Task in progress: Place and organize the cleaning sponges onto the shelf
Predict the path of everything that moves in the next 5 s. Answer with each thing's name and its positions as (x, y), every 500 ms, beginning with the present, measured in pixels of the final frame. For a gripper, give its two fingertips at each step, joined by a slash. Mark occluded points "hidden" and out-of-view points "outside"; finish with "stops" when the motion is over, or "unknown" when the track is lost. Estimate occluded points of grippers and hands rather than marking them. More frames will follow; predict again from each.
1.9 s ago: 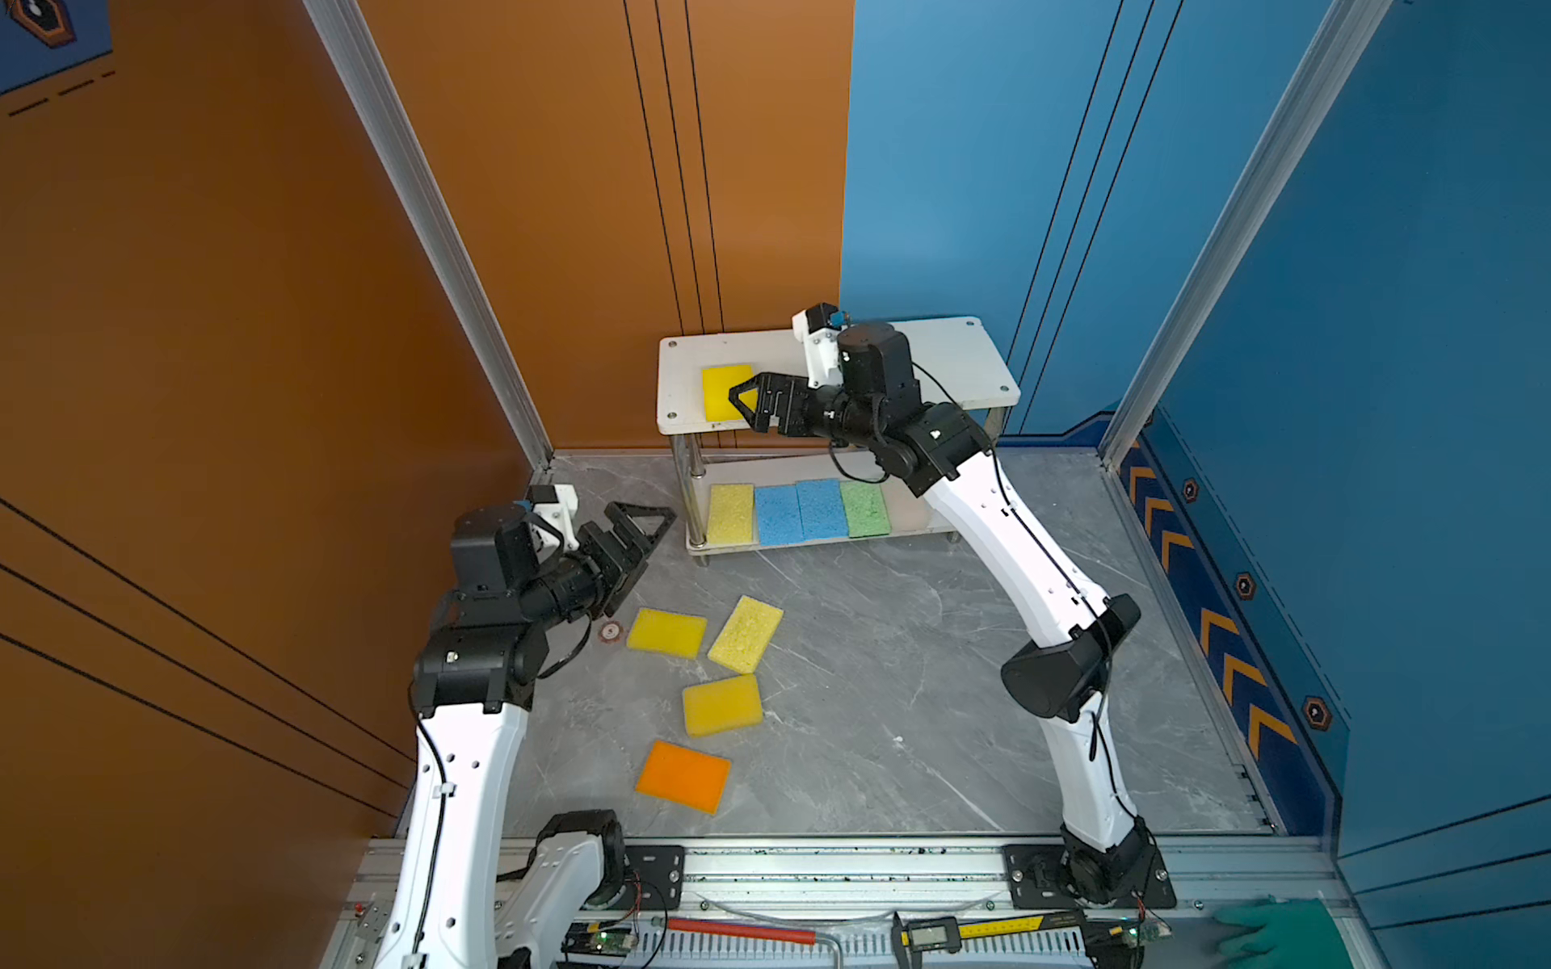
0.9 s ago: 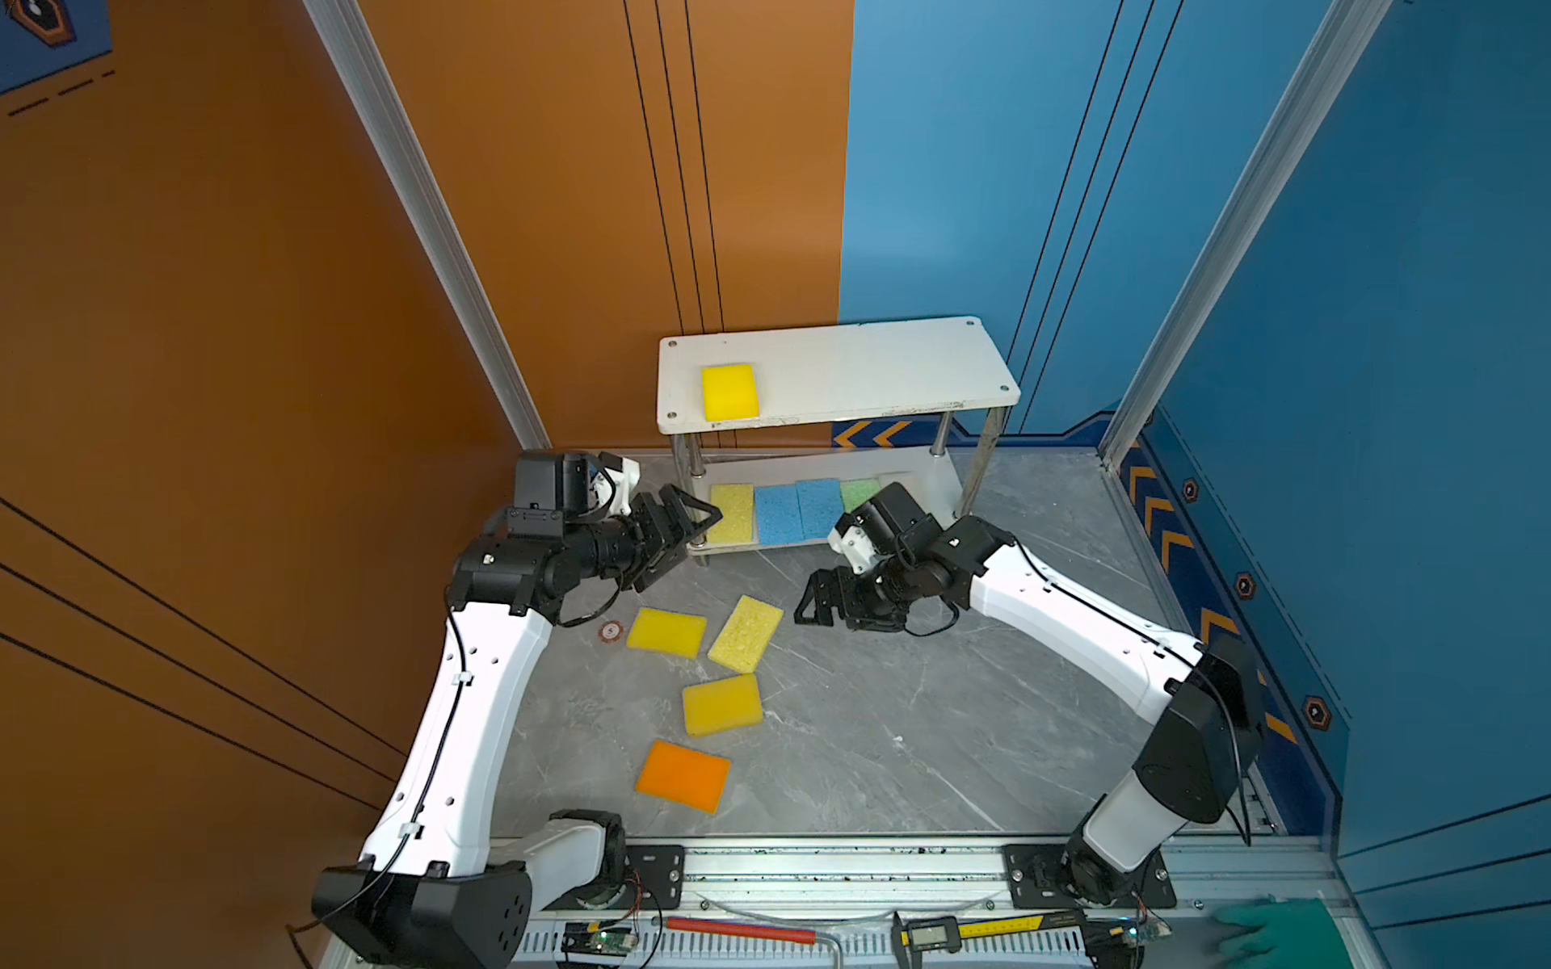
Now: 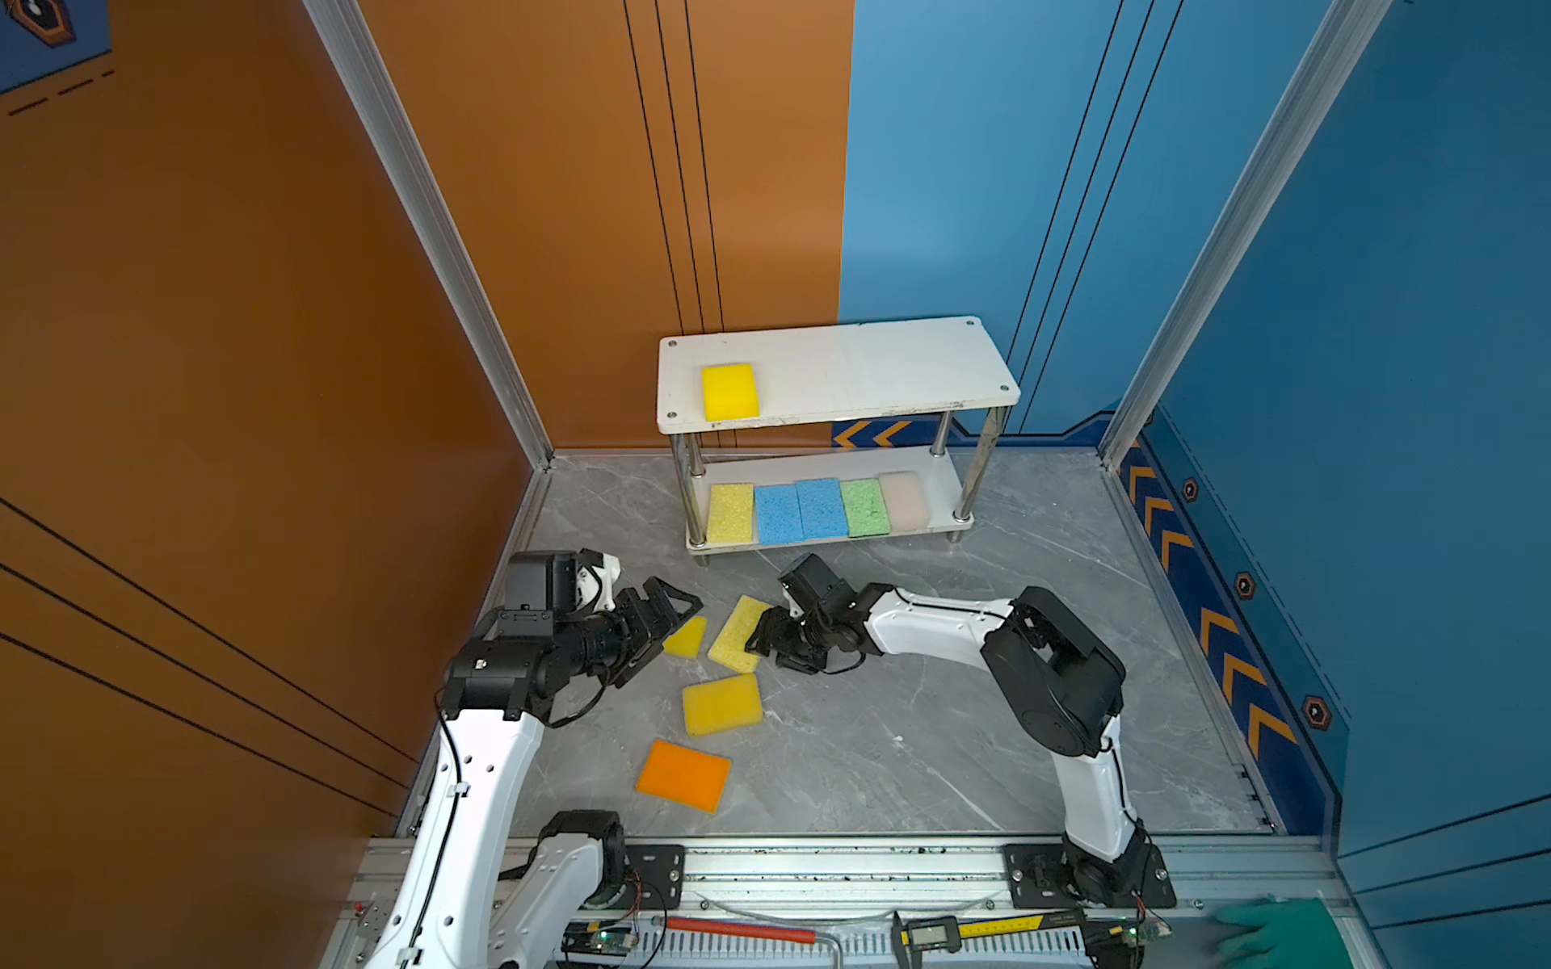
pale yellow porous sponge: (744, 632) (741, 632) (744, 624) (768, 594) (794, 587) (805, 599) (803, 578) (794, 541) (784, 522) (791, 515) (797, 507)
robot's left gripper: (663, 644)/(700, 604) (658, 645)/(695, 604) (658, 645)/(696, 604) (685, 651)/(727, 614) (749, 602)/(781, 570) (785, 582)/(798, 566) (788, 566)/(790, 564) (765, 508)/(766, 506) stops
robot's right gripper: (747, 648)/(777, 661) (743, 634)/(766, 645) (755, 637)/(757, 638) (788, 584)/(789, 585) (821, 587)/(822, 588) (826, 604)/(827, 604) (829, 586)/(858, 597) (855, 536)/(879, 561) (834, 526)/(852, 551) (809, 533)/(821, 549) (809, 539)/(812, 543)

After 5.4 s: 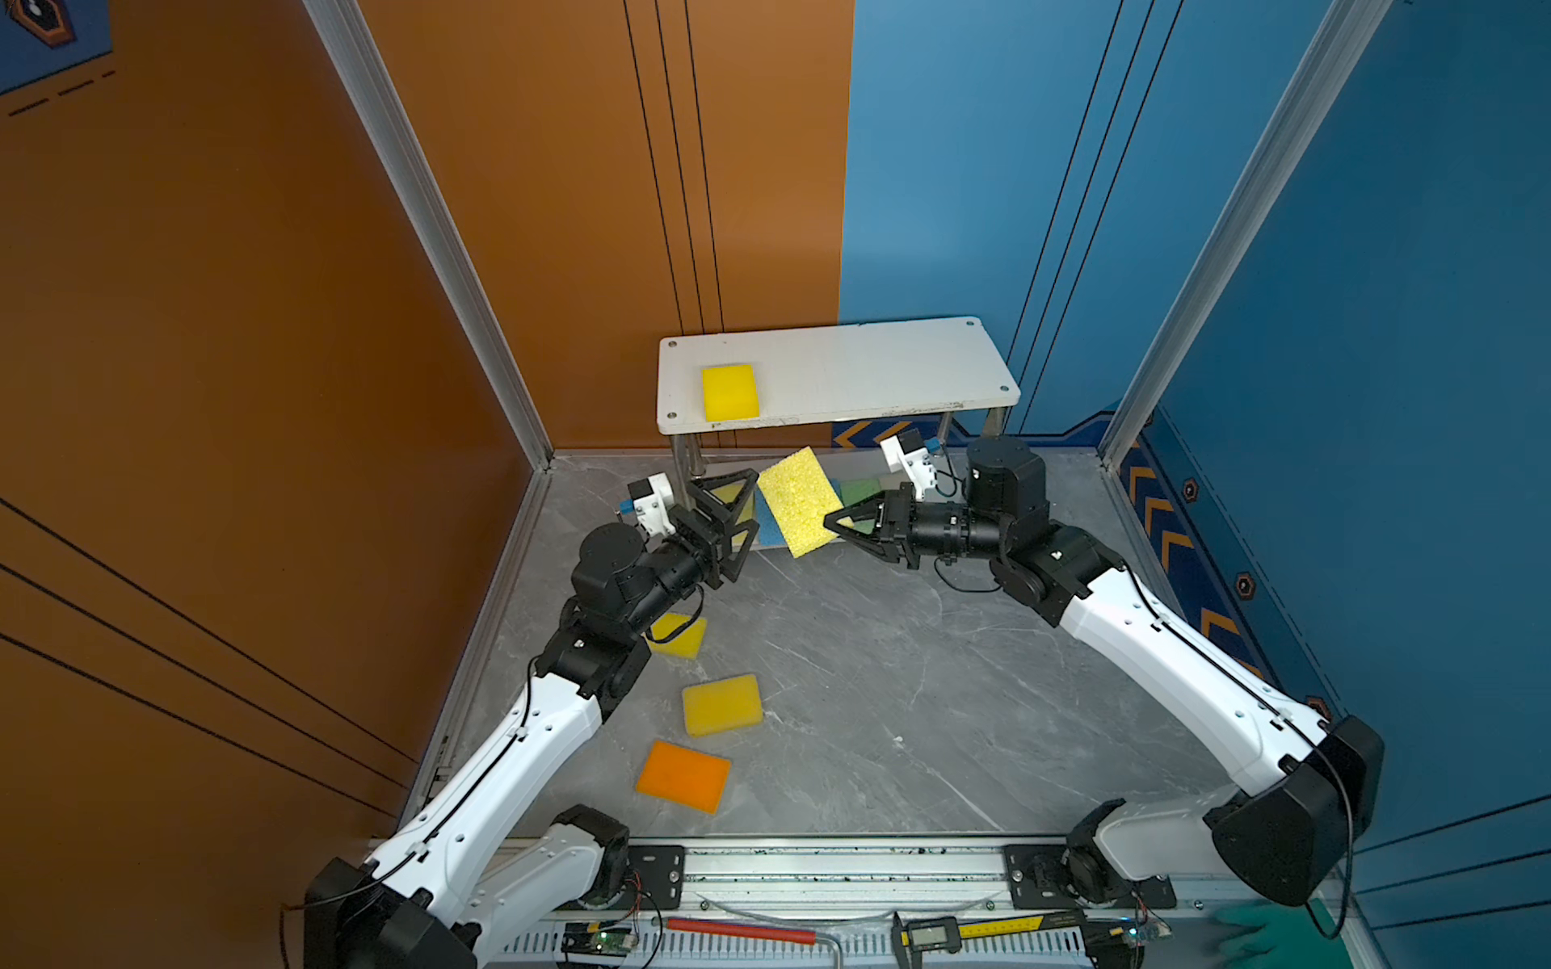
pale yellow porous sponge: (802, 501) (816, 440) (827, 384) (819, 358) (811, 351) (787, 358) (778, 366) (773, 374) stops
robot's left gripper: (755, 521)/(755, 474) (710, 554)/(730, 508) (669, 611)/(695, 563) (672, 640)/(699, 592) (673, 650)/(703, 603) (665, 656)/(694, 607) stops
robot's right gripper: (825, 522)/(828, 526) (858, 469)/(860, 473) (843, 412)/(846, 415) (836, 386)/(839, 390) (825, 377)/(829, 381) (797, 380)/(802, 384) (791, 385)/(795, 389) (782, 389)/(793, 399) (765, 377)/(793, 400) (761, 390)/(806, 400) (760, 404)/(810, 402)

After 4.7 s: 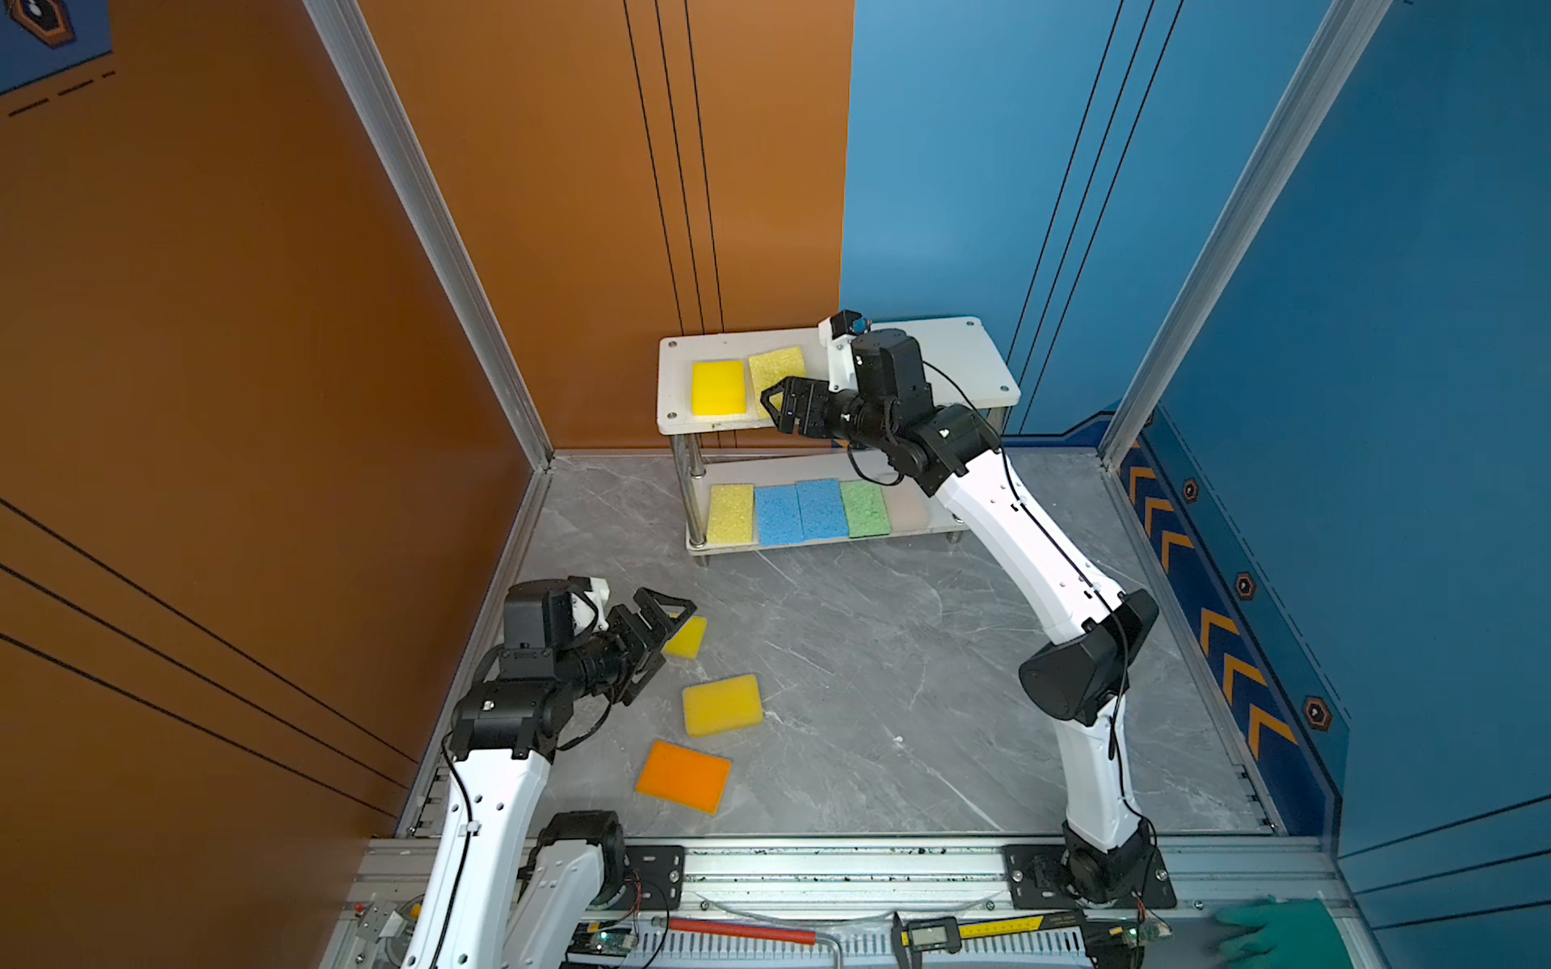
robot's left gripper: (664, 655)/(693, 606) (660, 655)/(689, 605) (656, 654)/(684, 604) (673, 647)/(707, 602) (704, 675)/(751, 637) (691, 681)/(739, 643) (684, 675)/(732, 640) (694, 667)/(742, 637) (698, 674)/(745, 646) (701, 696)/(741, 670) (722, 716)/(750, 695)
robot's right gripper: (764, 396)/(812, 401) (755, 405)/(812, 401) (753, 406)/(810, 400) (825, 383)/(885, 384) (905, 510)/(955, 527) (866, 648)/(916, 674) (859, 682)/(907, 706) (835, 708)/(886, 727) (773, 747)/(826, 755) (712, 754)/(763, 759) (739, 705)/(783, 718)

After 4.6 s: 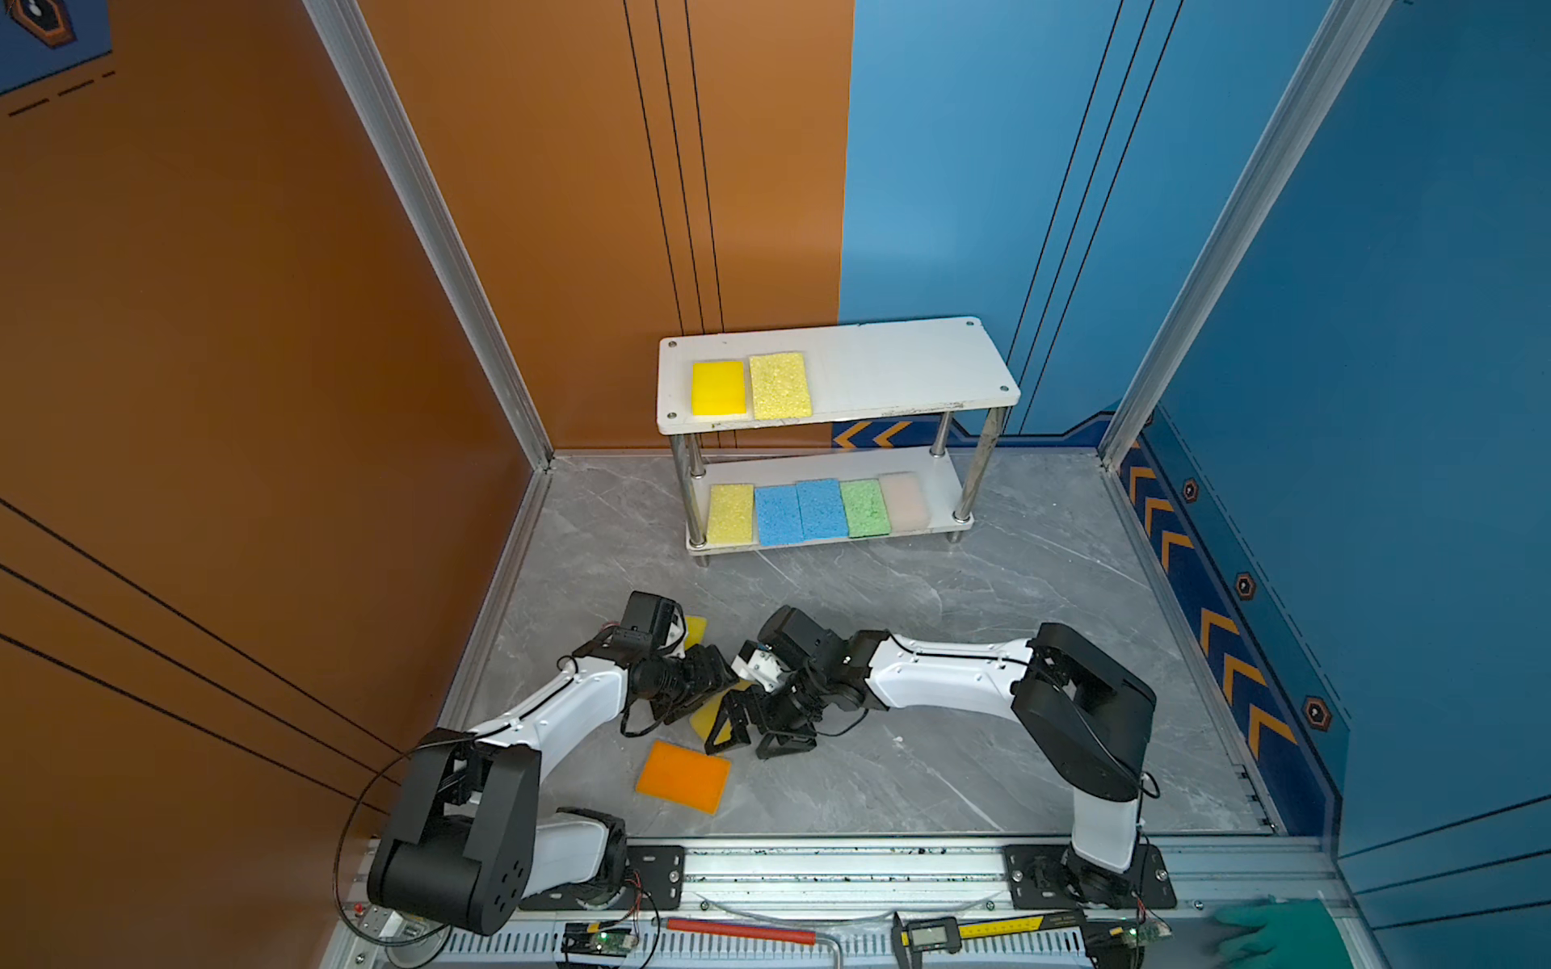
golden yellow rectangular sponge: (729, 707) (752, 711) (771, 715) (771, 715) (771, 715) (771, 714) (772, 713) (773, 712) (773, 712) (831, 630) (899, 569)
robot's left gripper: (704, 701)/(738, 678) (733, 719)/(761, 697) (725, 701)/(751, 675) (712, 717)/(739, 688) (710, 724)/(739, 693) (708, 734)/(738, 703) (708, 736)/(738, 704) (708, 737)/(738, 705) (708, 738)/(738, 705) (724, 702)/(760, 666) (822, 621)/(860, 595)
robot's right gripper: (708, 750)/(757, 755) (754, 692)/(798, 706) (800, 704)/(843, 712) (770, 735)/(807, 733) (770, 732)/(800, 730) (777, 730)/(799, 729) (781, 728)/(796, 728) (786, 726)/(793, 726) (790, 724)/(791, 724) (846, 648)/(848, 648) (914, 590)/(916, 591)

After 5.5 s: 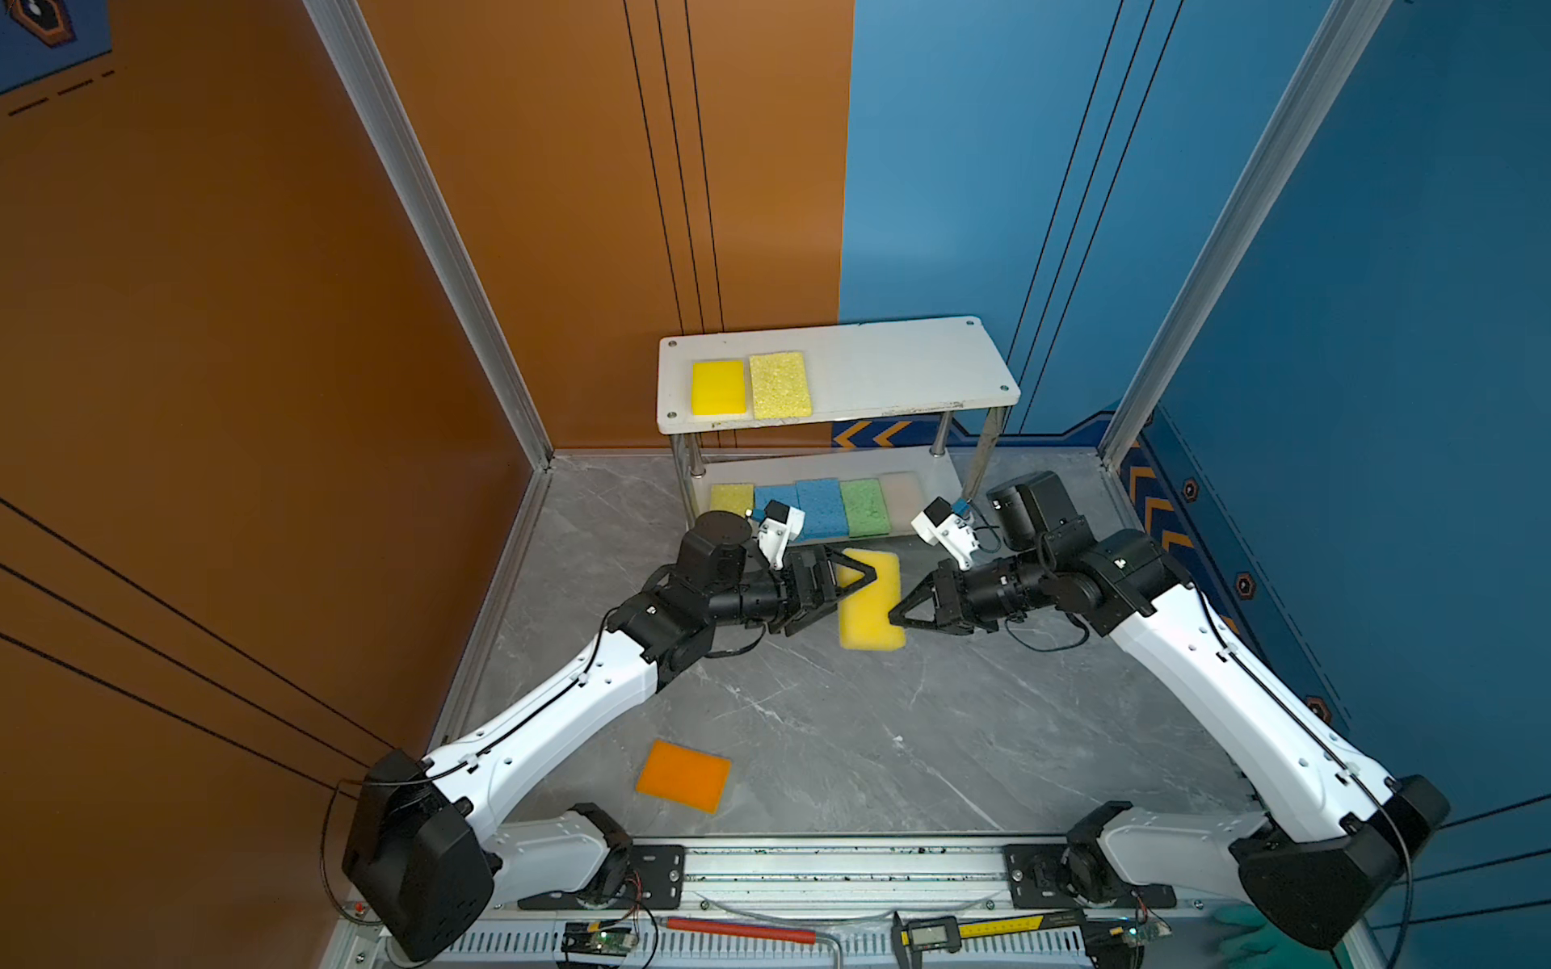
golden yellow rectangular sponge: (870, 601) (867, 616) (864, 624) (854, 600) (847, 566) (846, 555) (849, 556) (851, 557) (865, 545) (897, 451) (870, 382)
robot's left gripper: (841, 602)/(874, 575) (849, 592)/(865, 578) (848, 597)/(854, 592) (838, 578)/(843, 572) (821, 536)/(823, 529) (824, 529)/(825, 522) (827, 531)/(829, 524) (829, 531)/(830, 524) (805, 535)/(808, 492) (750, 579)/(764, 535) (725, 617)/(749, 573)
robot's right gripper: (892, 619)/(893, 619) (890, 634)/(891, 634) (889, 639)/(890, 639) (901, 590)/(936, 601) (916, 534)/(932, 567) (884, 550)/(897, 577) (868, 560)/(878, 578) (869, 564)/(874, 572) (883, 552)/(887, 560) (912, 460)/(916, 469) (881, 388)/(888, 395)

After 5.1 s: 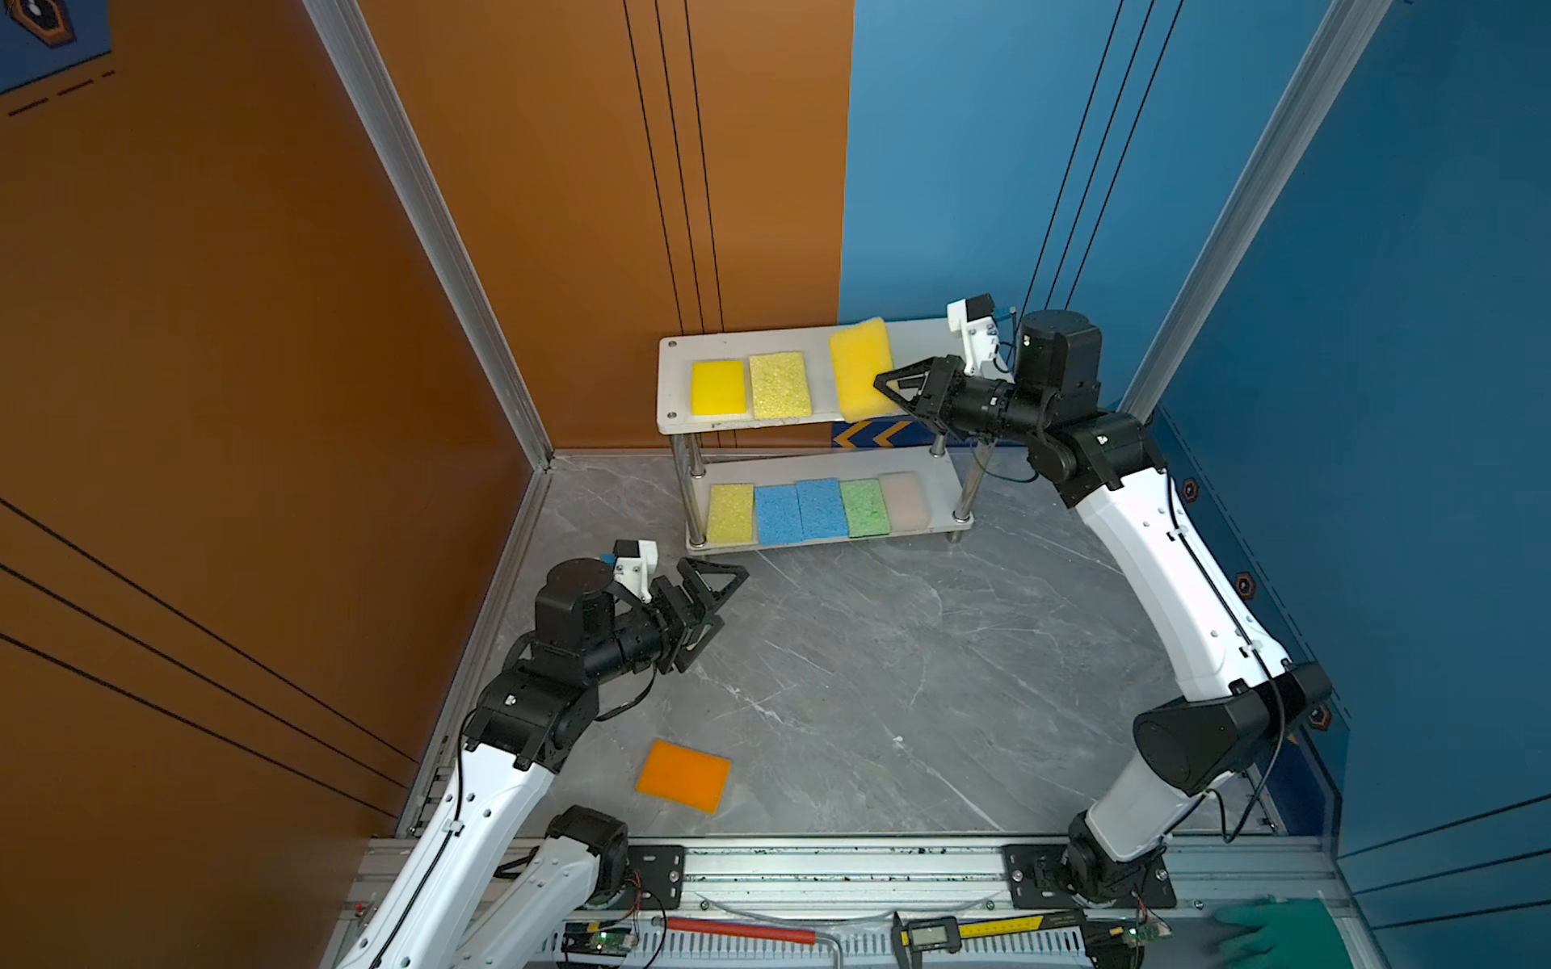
golden yellow rectangular sponge: (865, 368) (836, 368) stops
robot's left gripper: (722, 619)/(745, 573) (712, 614)/(732, 567) (700, 611)/(716, 562) (694, 609)/(708, 558) (694, 609)/(708, 557) (693, 608)/(707, 556) (693, 608)/(707, 558) (691, 611)/(706, 562) (686, 611)/(700, 559) (684, 606)/(698, 555) (663, 669)/(681, 610)
robot's right gripper: (876, 381)/(885, 389) (847, 377)/(855, 384) (840, 374)/(851, 384) (835, 375)/(854, 391) (840, 375)/(869, 390) (847, 378)/(885, 389) (891, 396)/(905, 402) (857, 438)/(858, 438) (841, 418)/(843, 418) (829, 421)/(830, 422) (851, 519)/(873, 524)

